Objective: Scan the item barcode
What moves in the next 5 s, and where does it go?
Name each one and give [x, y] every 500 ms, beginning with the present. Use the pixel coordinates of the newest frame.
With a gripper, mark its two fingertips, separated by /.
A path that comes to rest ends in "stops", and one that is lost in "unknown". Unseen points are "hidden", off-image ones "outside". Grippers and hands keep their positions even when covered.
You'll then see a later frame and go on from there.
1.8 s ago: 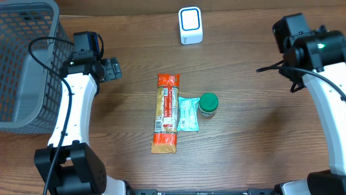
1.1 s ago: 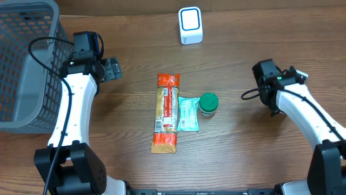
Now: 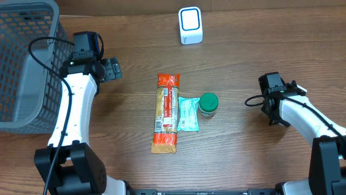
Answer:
robot's right gripper: [287, 117]/[287, 117] [275, 115]/[275, 115] [279, 120]/[280, 120] [285, 120]/[287, 121] [278, 122]/[278, 122] [275, 117]/[285, 123] [264, 104]/[281, 111] [218, 86]/[242, 99] [200, 90]/[226, 100] [196, 90]/[218, 98] [203, 94]/[223, 109]

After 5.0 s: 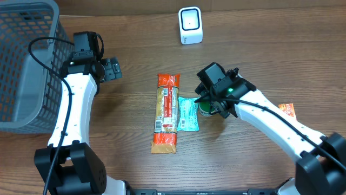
robot's right gripper: [203, 94]/[223, 109] [204, 105]/[220, 116] [205, 109]/[223, 112] [202, 110]/[227, 112] [205, 109]/[221, 114] [205, 108]/[227, 107] [205, 108]/[224, 110] [204, 109]/[222, 107] [202, 110]/[224, 107] [205, 109]/[222, 108] [200, 111]/[226, 107]

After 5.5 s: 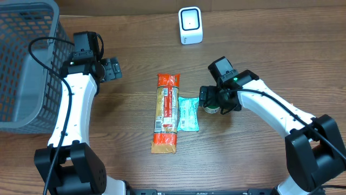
jar with green lid: [212, 102] [212, 102] [212, 102] [212, 102] [217, 105] [222, 108] stops
robot's right gripper: [201, 107]/[226, 108] [198, 110]/[224, 110] [200, 106]/[224, 106] [204, 108]/[223, 107] [213, 115]/[233, 113] [209, 114]/[236, 115] [211, 110]/[238, 114] [210, 107]/[236, 112] [211, 109]/[236, 114] [214, 114]/[236, 118] [213, 115]/[234, 115]

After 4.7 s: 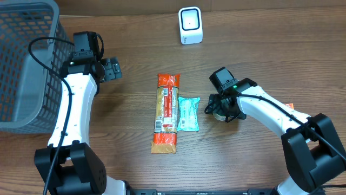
robot's right gripper: [213, 115]/[236, 116] [210, 115]/[231, 115] [209, 115]/[229, 115] [209, 115]/[229, 115] [208, 114]/[229, 114] [208, 114]/[229, 114] [207, 114]/[229, 114] [208, 118]/[232, 116] [209, 114]/[234, 113] [205, 114]/[229, 111] [208, 117]/[228, 115]

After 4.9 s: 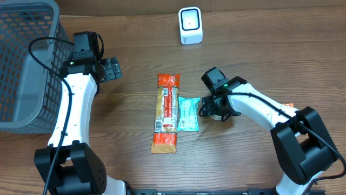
jar with green lid: [218, 108] [215, 95] [212, 82] [229, 19] hidden hidden hidden [189, 6] hidden hidden [235, 61]
robot's right gripper: [207, 117]/[229, 115] [211, 117]/[227, 115] [201, 85]/[219, 83] [210, 48]/[229, 49] [191, 34]/[207, 34] [185, 10]/[201, 10] [182, 9]/[197, 10] [181, 9]/[195, 11] [181, 9]/[195, 10] [182, 10]/[196, 10] [213, 30]/[232, 28]

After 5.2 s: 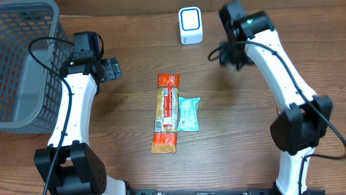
jar with green lid: [235, 61] [261, 94] [269, 93] stops
teal packet: [188, 114] [188, 114] [188, 114] [188, 114] [188, 114] [188, 114] [188, 114] [195, 111] [200, 108] stops
robot's right gripper: [228, 69]/[245, 67] [254, 100]/[271, 100] [258, 98]/[284, 102] [260, 93]/[288, 98] [227, 71]/[255, 75] [182, 108]/[206, 104] [189, 116]/[209, 111] [201, 113]/[225, 109] [204, 103]/[231, 100] [194, 109]/[194, 109] [195, 115]/[195, 115]

